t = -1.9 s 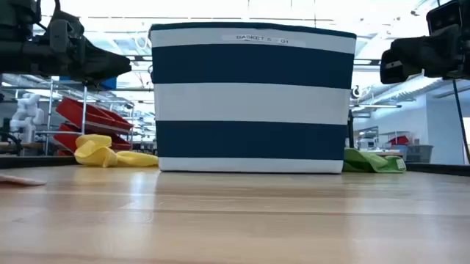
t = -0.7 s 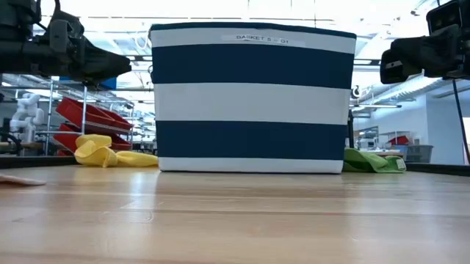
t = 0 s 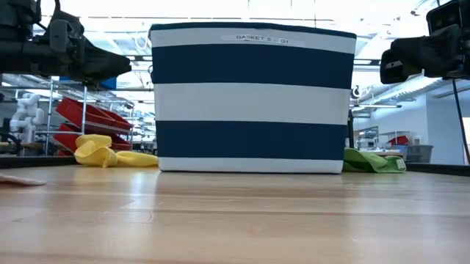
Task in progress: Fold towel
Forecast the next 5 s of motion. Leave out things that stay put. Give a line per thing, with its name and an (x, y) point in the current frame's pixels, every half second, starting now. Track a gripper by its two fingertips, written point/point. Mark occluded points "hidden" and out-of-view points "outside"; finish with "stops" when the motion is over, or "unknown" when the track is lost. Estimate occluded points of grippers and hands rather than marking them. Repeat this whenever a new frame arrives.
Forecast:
robot's left gripper: (130, 67)/(129, 61) (130, 67)/(129, 61) (130, 67)/(129, 61) (130, 67)/(129, 61) (130, 67)/(129, 61) (130, 67)/(129, 61) (130, 67)/(129, 61) (130, 67)/(129, 61) (130, 67)/(129, 61) (130, 66)/(129, 60) (130, 58)/(129, 51)

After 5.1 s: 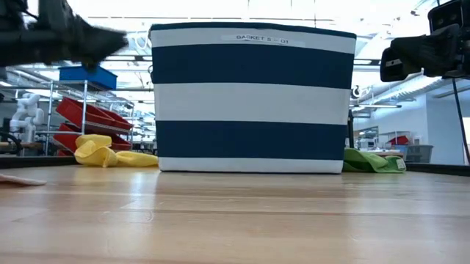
navy and white striped basket: (252, 98) (252, 98) (252, 98) (260, 96) (258, 97) (263, 95) stops
robot's left gripper: (127, 37)/(125, 29) outside (136, 8)/outside (160, 17)/(156, 6) outside (155, 65)/(152, 56) outside outside (131, 55)/(123, 41) (53, 124)/(27, 114) (43, 152)/(18, 149)
robot's right gripper: (392, 44)/(391, 44) (386, 48)/(386, 48) (386, 48)/(385, 48) (386, 48)/(385, 48) (386, 48)/(385, 48) (386, 48)/(385, 48) (385, 47)/(385, 47) (381, 49)/(380, 50) stops

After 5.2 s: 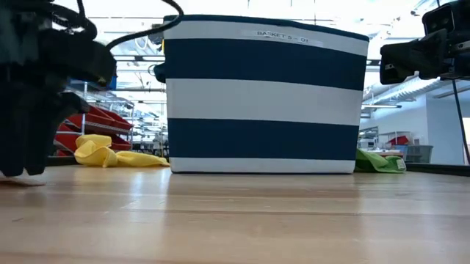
pale pink towel: (15, 180) (14, 179) (42, 165) (91, 151) (108, 158) (117, 163) stops
navy and white striped basket: (264, 95) (264, 95) (264, 95) (263, 96) (257, 99) (254, 100) (252, 100) (246, 100) (218, 98) (217, 97) (224, 104)
robot's left gripper: (36, 168)/(12, 167) (28, 184)/(12, 185) (148, 147)/(148, 147) (248, 73)/(248, 73) (258, 47)/(256, 41) (248, 57)/(239, 42) (216, 91)/(202, 75) (212, 99)/(199, 84) (195, 111)/(180, 96) (206, 115)/(195, 106) (207, 115)/(196, 106)
robot's right gripper: (381, 50)/(380, 51) (381, 51)/(380, 51) (381, 50)/(380, 51) (381, 51)/(380, 51) (381, 53)/(381, 53) (387, 63)/(372, 71) (377, 54)/(358, 64) (348, 50)/(329, 60) (331, 100)/(308, 108) (302, 131)/(294, 130) (295, 129)/(299, 125)

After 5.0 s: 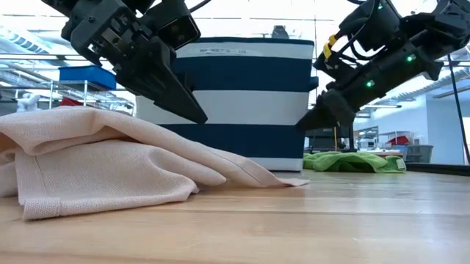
pale pink towel: (117, 163) (117, 163) (117, 163) (117, 163) (115, 162) (143, 151) (206, 133) (263, 128) (274, 130) stops
robot's left gripper: (207, 115)/(196, 106) (203, 113)/(191, 103) (199, 111)/(184, 102) (191, 109)/(174, 96) (190, 108)/(172, 95) (187, 108)/(169, 93) (189, 94)/(167, 75) (218, 84)/(203, 69) (216, 138)/(200, 132) (207, 151)/(191, 147) (212, 151)/(200, 150)
robot's right gripper: (295, 129)/(299, 125) (316, 150)/(316, 144) (323, 116)/(305, 121) (280, 186)/(270, 181) (283, 199)/(282, 198) (278, 114)/(278, 114) (304, 38)/(304, 38) (309, 6)/(309, 6) (309, 8)/(309, 8) outside (334, 14)/(334, 14)

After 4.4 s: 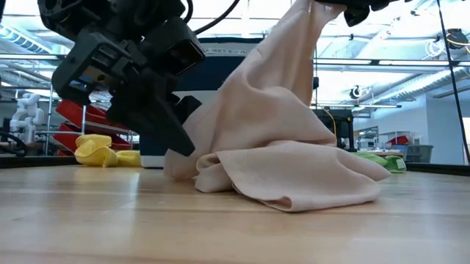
pale pink towel: (273, 128) (276, 129) (280, 130) (283, 131) (285, 131) (280, 126) (261, 92) (275, 84) (298, 84) (314, 81) (288, 78)
robot's left gripper: (208, 150)/(191, 145) (210, 152)/(197, 149) (214, 151)/(205, 150) (196, 143)/(187, 141) (197, 146)/(190, 147) (200, 122)/(200, 122) outside outside outside outside outside
robot's right gripper: outside (332, 13)/(332, 13) (340, 20)/(340, 20) (341, 24)/(341, 24) (342, 26)/(342, 26) (345, 28)/(345, 28) outside outside outside outside outside

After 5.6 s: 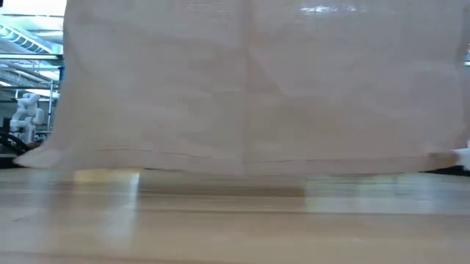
pale pink towel: (263, 79) (270, 131) (261, 166) (261, 182) (261, 182) (261, 182) (262, 181) (260, 178) (255, 176) stops
robot's left gripper: outside outside (198, 25)/(197, 30) (190, 17)/(178, 8) (154, 131)/(129, 127) (136, 184)/(106, 184) (133, 185)/(104, 185) (129, 194)/(100, 193) (82, 209)/(42, 210) (80, 211)/(40, 212) (126, 195)/(93, 195)
robot's right gripper: outside outside (366, 13)/(357, 14) (383, 25)/(362, 36) (363, 113)/(348, 112) (380, 146)/(358, 147) (355, 157)/(348, 156) (341, 135)/(341, 135) (328, 109)/(328, 109) (344, 102)/(339, 98) (444, 110)/(407, 121)

